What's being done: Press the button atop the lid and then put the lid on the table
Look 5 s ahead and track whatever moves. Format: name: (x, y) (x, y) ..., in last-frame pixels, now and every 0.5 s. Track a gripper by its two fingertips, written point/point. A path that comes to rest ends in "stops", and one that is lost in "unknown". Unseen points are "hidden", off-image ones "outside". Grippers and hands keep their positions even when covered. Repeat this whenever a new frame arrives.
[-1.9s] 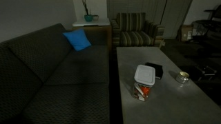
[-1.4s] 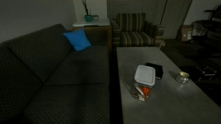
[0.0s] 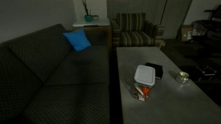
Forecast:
gripper: outside outside outside (191, 4)/(178, 3) (179, 34)/(165, 37) (176, 35)/(162, 39) (174, 42)/(161, 46) (169, 54)/(157, 58) (159, 66)/(151, 69) (149, 69)/(148, 69) (146, 71)/(146, 71)

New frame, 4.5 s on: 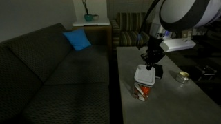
white push-button lid: (145, 75) (145, 75) (146, 74) (152, 73) (155, 73) stops
clear container with snacks: (143, 86) (143, 86) (144, 85) (149, 84) (152, 84) stops
gripper: (149, 69)/(148, 69) (146, 71)/(146, 71) (145, 72)/(145, 72) (152, 71)/(152, 71) (157, 71)/(156, 71) (155, 71)/(155, 71) (150, 64)/(149, 64) (159, 62)/(151, 64) (166, 63)/(153, 66) (167, 70)/(153, 73) (164, 71)/(151, 73)

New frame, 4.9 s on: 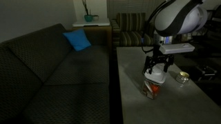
white push-button lid: (156, 73) (156, 73) (156, 73) (156, 73) (155, 72) (154, 72) (154, 71) (154, 71) (154, 71) (154, 71) (152, 72)
gripper: (164, 71)/(151, 73) (164, 71)/(150, 73) (164, 71)/(150, 73) (163, 71)/(149, 73) (160, 71)/(147, 73) (158, 68)/(145, 70) (159, 66)/(147, 68) (162, 67)/(149, 69) (160, 68)/(150, 69) (157, 68)/(151, 69) (154, 69)/(148, 70)

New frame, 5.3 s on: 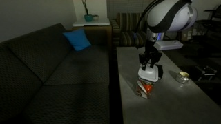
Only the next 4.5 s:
white push-button lid: (148, 73) (146, 64) (156, 58) (168, 62) (171, 72) (169, 80) (167, 87) stops
gripper: (151, 68)/(144, 70) (148, 60)/(142, 61) (157, 53)/(151, 54) (172, 55)/(166, 56) (173, 72)/(168, 73) (171, 83)/(165, 84) (170, 85)/(164, 85) (170, 81)/(159, 82) (166, 68)/(155, 68) (163, 58)/(152, 59)

